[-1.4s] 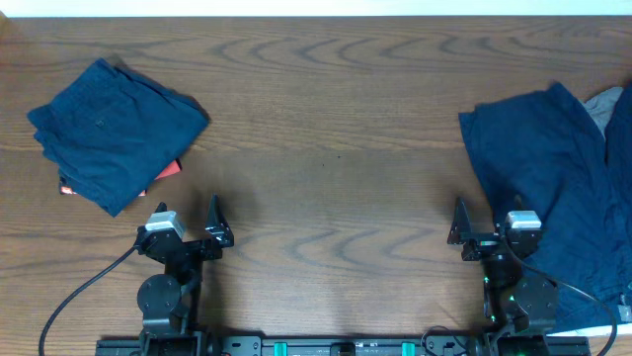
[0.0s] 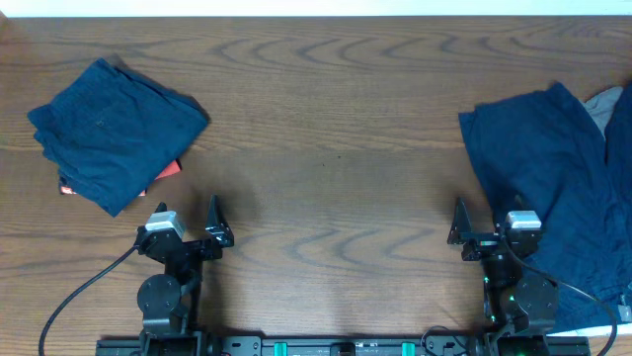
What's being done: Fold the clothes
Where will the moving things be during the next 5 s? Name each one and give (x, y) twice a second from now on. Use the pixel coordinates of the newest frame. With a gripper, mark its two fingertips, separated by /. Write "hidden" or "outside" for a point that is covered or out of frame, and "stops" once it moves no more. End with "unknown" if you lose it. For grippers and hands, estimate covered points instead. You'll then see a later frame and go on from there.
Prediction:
navy blue shorts: (565, 200) (565, 200) (565, 200) (565, 200) (565, 200) (564, 200) (558, 200) (487, 172) (465, 161) stops
grey shorts: (602, 200) (602, 200) (602, 200) (602, 200) (602, 200) (601, 201) (594, 205) (556, 203) (547, 203) (547, 203) (542, 203)
robot's left gripper: (168, 204)/(216, 197) (169, 203)/(217, 197) (174, 197)/(221, 192) (176, 185)/(225, 172) (184, 194)/(230, 180) (184, 194)/(230, 180) (184, 194)/(230, 180) (185, 179)/(232, 165) (209, 179)/(253, 169) (296, 206)/(336, 199) (360, 228)/(394, 220)
robot's right gripper: (459, 198)/(513, 197) (459, 198)/(513, 197) (455, 200)/(508, 199) (457, 171)/(508, 175) (467, 174)/(499, 177) (492, 179)/(492, 179) (509, 126)/(509, 126) (371, 79)/(393, 63) (445, 140)/(495, 148) (516, 165)/(567, 188) (516, 165)/(568, 187)

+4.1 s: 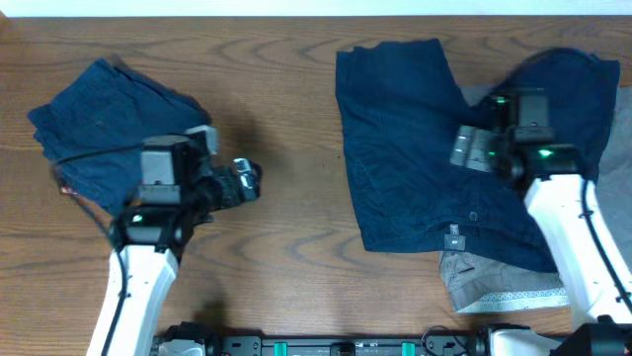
navy blue shorts: (464, 160) (464, 160) (458, 159) (446, 156) (330, 133) (330, 133) (330, 133) (321, 122) (316, 116) (316, 118) (311, 123)
grey shorts: (547, 203) (547, 203) (538, 204) (517, 206) (427, 210) (427, 210) (427, 210) (421, 210) (420, 209) (425, 208) (541, 196)
robot's left gripper: (225, 182)/(267, 174) (310, 213)/(350, 204) (373, 232)/(393, 226) (335, 205)/(336, 204) (206, 140)/(239, 119) (266, 223)/(302, 209) (320, 238)/(329, 236) (289, 193)/(290, 193) (276, 179)/(277, 178) (273, 193)/(274, 193) (271, 196)/(273, 196)
robot's right gripper: (469, 147)/(520, 159) (516, 165)/(567, 188) (516, 165)/(568, 187) (516, 165)/(568, 187) (512, 162)/(563, 185) (493, 164)/(540, 181) (490, 165)/(537, 182) (470, 185)/(489, 189) (376, 197)/(383, 194) (377, 186)/(384, 184) (542, 193)/(550, 198)

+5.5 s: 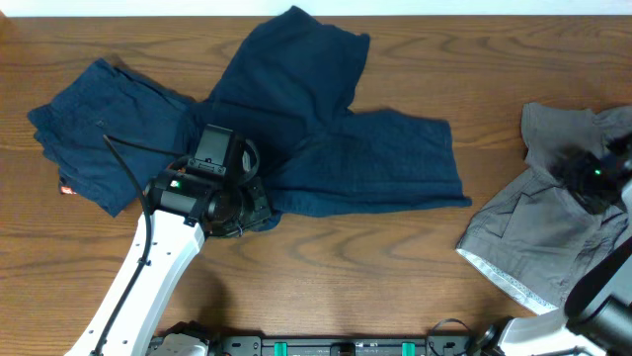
navy blue shorts: (309, 133) (307, 142) (307, 149) (309, 155) (310, 156) (310, 156) (310, 156) (310, 156) (312, 162) (319, 163) (326, 163)
robot's left gripper: (263, 217)/(264, 216) (259, 233)/(261, 233) (254, 245)/(260, 243) (251, 247)/(263, 243) (252, 257)/(269, 249) (266, 282)/(280, 268) (272, 283)/(291, 255) (278, 270)/(279, 269) (278, 279)/(279, 279) (276, 284)/(276, 284) (276, 284)/(276, 283)
robot's right gripper: (552, 169)/(573, 191) (456, 207)/(486, 227) (439, 199)/(462, 216) (451, 214)/(487, 241) (492, 227)/(527, 261) (482, 191)/(519, 217) (462, 196)/(501, 217) (460, 201)/(499, 222) (444, 212)/(481, 231) (441, 208)/(459, 220) (453, 214)/(453, 214)

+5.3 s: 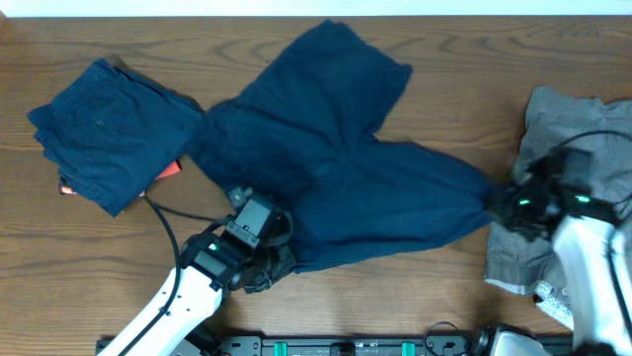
navy blue shorts: (331, 163) (383, 175) (392, 169) (370, 152) (353, 143) stops
robot's left gripper: (289, 266)/(290, 266) (291, 260)/(292, 260) (266, 208)/(267, 207) (250, 154)/(251, 153) (229, 133)/(248, 116) (229, 170)/(252, 157) (229, 172)/(253, 159) (229, 172)/(253, 159) (232, 161)/(255, 148) (242, 135)/(264, 122) (248, 154)/(270, 142)
robot's right gripper: (491, 205)/(491, 205) (553, 187)/(553, 187) (535, 136)/(535, 136) (480, 108)/(480, 108) (430, 82)/(457, 87) (439, 136)/(467, 142) (438, 146)/(452, 149) (441, 108)/(441, 108) (454, 94)/(462, 96) (391, 119)/(391, 119) (380, 140)/(385, 139)

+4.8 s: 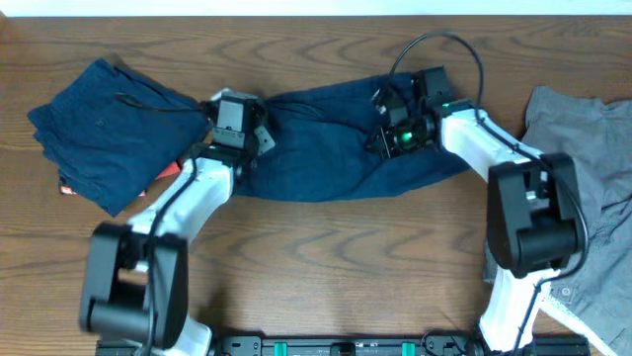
navy blue shorts: (348, 141) (352, 136) (357, 136) (358, 138) (352, 141) (318, 150) (292, 165) (285, 176) (290, 172) (293, 170) (304, 174)
robot's left gripper: (246, 138)/(268, 125) (246, 163)/(267, 151) (226, 171)/(267, 154) (230, 162)/(266, 143) (269, 165)/(270, 164) (257, 172)/(258, 171) (250, 152)/(250, 151) (271, 137)/(272, 137) (293, 110)/(317, 100) (249, 108)/(277, 100) (250, 153)/(278, 145)
robot's right gripper: (368, 147)/(368, 147) (411, 117)/(428, 117) (436, 118)/(461, 122) (441, 101)/(473, 106) (390, 140)/(413, 139) (344, 180)/(360, 175) (265, 232)/(284, 219) (333, 150)/(364, 143) (346, 164)/(384, 158) (310, 163)/(339, 158) (311, 196)/(339, 191)

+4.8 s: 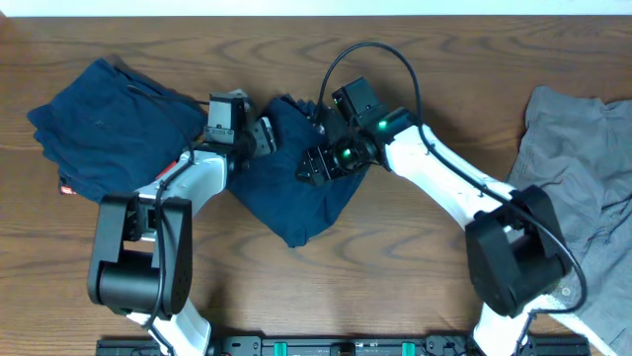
navy blue shorts: (293, 170) (321, 181) (348, 176) (348, 176) (353, 178) (206, 143) (126, 136) (122, 136) (117, 136) stops
robot's left gripper: (249, 137)/(276, 129) (277, 181)/(299, 172) (273, 155)/(312, 146) (286, 159)/(321, 150) (319, 162)/(320, 162) (162, 89)/(163, 89) (53, 149)/(87, 111) (78, 121)/(121, 90) (181, 116)/(232, 107) (209, 207)/(260, 204) (190, 218)/(244, 224)
robot's right gripper: (298, 177)/(325, 169) (343, 172)/(372, 167) (370, 157)/(401, 154) (370, 159)/(402, 155) (370, 161)/(407, 156) (404, 121)/(451, 119) (406, 127)/(452, 125) (401, 128)/(449, 123) (399, 113)/(447, 113) (429, 142)/(478, 150) (453, 166)/(509, 172)

